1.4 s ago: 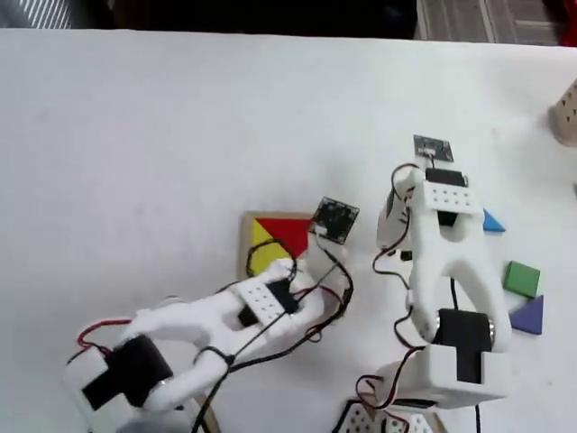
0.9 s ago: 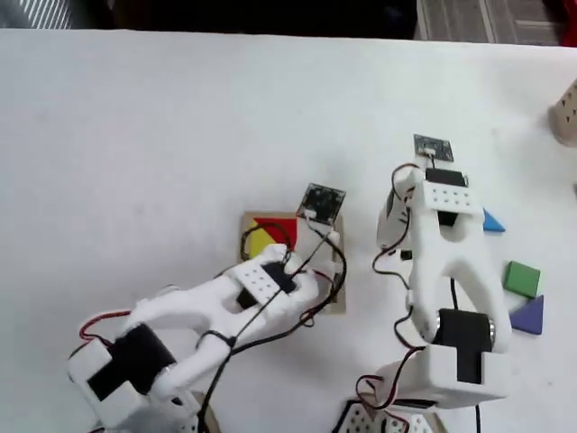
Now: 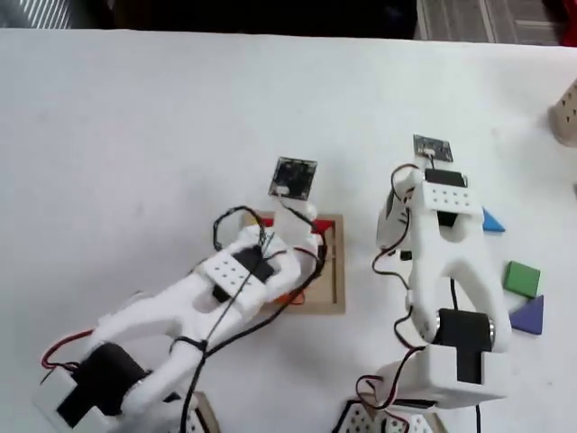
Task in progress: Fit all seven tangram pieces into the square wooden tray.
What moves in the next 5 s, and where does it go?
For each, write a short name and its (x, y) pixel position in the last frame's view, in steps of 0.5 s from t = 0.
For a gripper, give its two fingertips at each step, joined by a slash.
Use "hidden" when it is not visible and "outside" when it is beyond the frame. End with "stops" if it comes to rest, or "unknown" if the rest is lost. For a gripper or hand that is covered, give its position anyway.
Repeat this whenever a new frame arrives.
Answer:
green square: (522, 279) (522, 279) (522, 279) (522, 279) (522, 279) (522, 279) hidden hidden hidden hidden (499, 273)
left gripper: (276, 277)/(285, 279) (277, 279)/(286, 281) (278, 281)/(287, 284) (279, 283)/(288, 286) (278, 273)/(288, 276) (273, 266)/(286, 271) (256, 272)/(278, 280) (247, 267)/(285, 268) (248, 253)/(300, 239) (245, 249)/(291, 234) (243, 243)/(283, 227)
right gripper: (405, 256)/(420, 258) (405, 256)/(420, 258) (405, 256)/(420, 257) (405, 255)/(420, 257) (405, 255)/(420, 257) (409, 257)/(425, 259) (431, 264)/(451, 270) (465, 271)/(491, 282) (497, 273)/(528, 290) (497, 273)/(529, 289) (480, 268)/(513, 282)

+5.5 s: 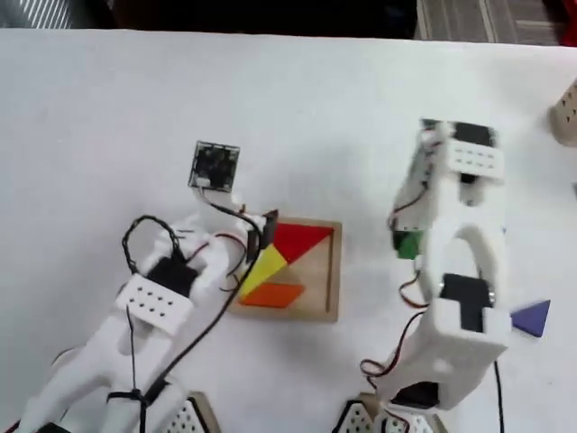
green square: (414, 244) (338, 258) (310, 268) (310, 266) (310, 262) (313, 264) hidden hidden hidden hidden hidden
left gripper: (238, 234)/(274, 219) (231, 226)/(265, 212) (231, 226)/(265, 212) (231, 226)/(265, 212) (242, 239)/(283, 222) (290, 254)/(317, 259) (304, 268)/(323, 273) (298, 271)/(316, 276) (296, 274)/(321, 280) (298, 277)/(343, 287) (301, 281)/(365, 293)
right gripper: (397, 242)/(430, 247) (320, 262)/(352, 253) (294, 274)/(325, 261) (293, 271)/(325, 260) (338, 260)/(375, 256) (387, 275)/(421, 278) (389, 275)/(424, 278) (389, 275)/(424, 278) (406, 278)/(439, 283) (449, 284)/(477, 296) (491, 291)/(516, 309)

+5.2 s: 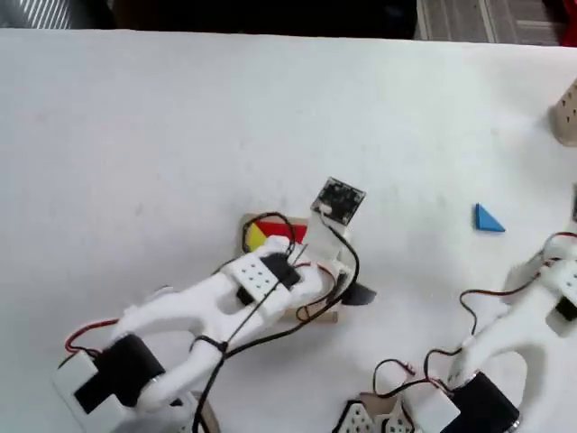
small blue triangle: (487, 221) (487, 221) (487, 221) (487, 221) hidden hidden hidden (494, 238) hidden hidden hidden
left gripper: (302, 282)/(374, 296) (289, 274)/(361, 278) (276, 265)/(348, 260) (268, 260)/(331, 252) (268, 260)/(306, 257) (267, 260)/(287, 262) stops
right gripper: (508, 293)/(531, 314) (499, 277)/(525, 297) (490, 261)/(519, 279) (482, 246)/(512, 263) (476, 233)/(506, 248) (471, 223)/(502, 237) (474, 224)/(504, 239) (477, 225)/(509, 239) (475, 237)/(507, 247) (468, 254)/(498, 260) (466, 255)/(496, 261)

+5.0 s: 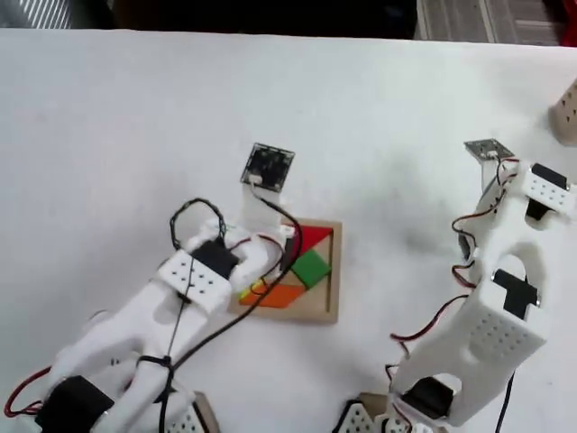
small blue triangle: hidden hidden hidden hidden (446, 254) (370, 250) (295, 257) (300, 253) stops
left gripper: (267, 260)/(286, 263) (267, 260)/(286, 263) (267, 260)/(286, 263) (265, 259)/(284, 262) (244, 251)/(262, 252) (214, 243)/(232, 242) (196, 242)/(214, 238) (213, 246)/(231, 245) (265, 276)/(282, 281) (270, 274)/(287, 278) (275, 271)/(293, 275)
right gripper: (466, 255)/(496, 261) (463, 259)/(494, 262) (464, 258)/(492, 265) (466, 258)/(490, 268) (430, 249)/(456, 256) (351, 246)/(381, 246) (273, 259)/(306, 250) (316, 239)/(347, 235) (389, 258)/(417, 259) (395, 261)/(420, 263) (400, 264)/(422, 267)

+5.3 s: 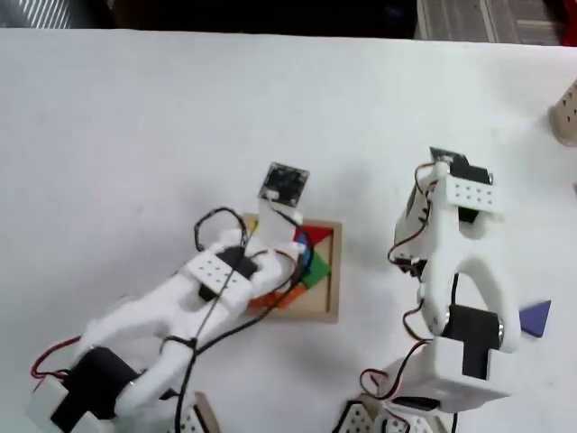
small blue triangle: (304, 251) (308, 248) (311, 246) (313, 246) (316, 245) (325, 246) stops
left gripper: (278, 270)/(296, 273) (283, 267)/(301, 271) (287, 265)/(305, 269) (283, 255)/(302, 257) (294, 256)/(309, 258) (301, 252)/(316, 253) (305, 254)/(318, 257) (295, 258)/(308, 261) (284, 261)/(298, 265) (274, 264)/(288, 269) (274, 264)/(288, 269)
right gripper: (403, 265)/(424, 270) (403, 265)/(424, 269) (403, 264)/(424, 269) (403, 264)/(424, 269) (403, 264)/(424, 269) (403, 264)/(424, 269) (403, 265)/(424, 270) (448, 283)/(467, 293) (493, 301)/(511, 316) (538, 319)/(554, 339) (514, 300)/(541, 328)

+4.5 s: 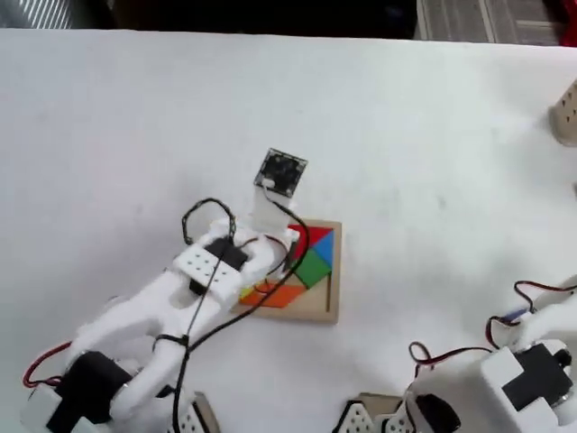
purple triangle: (531, 318) hidden hidden hidden hidden (423, 257) (349, 249) (302, 256) (302, 254) (304, 257) hidden
left gripper: (274, 264)/(288, 269) (274, 264)/(288, 269) (274, 264)/(288, 269) (272, 262)/(285, 267) (258, 254)/(271, 257) (238, 242)/(250, 243) (234, 239)/(246, 240) (234, 239)/(246, 240) (261, 254)/(274, 257) (289, 253)/(302, 255) (294, 268)/(307, 271)
right gripper: (538, 319)/(554, 339) (514, 300)/(541, 328) (520, 295)/(545, 327) (521, 294)/(541, 319) (487, 277)/(504, 294) (431, 249)/(445, 256) (343, 238)/(359, 238) (292, 247)/(313, 244) (367, 243)/(396, 243) (406, 261)/(433, 265) (411, 265)/(437, 270)

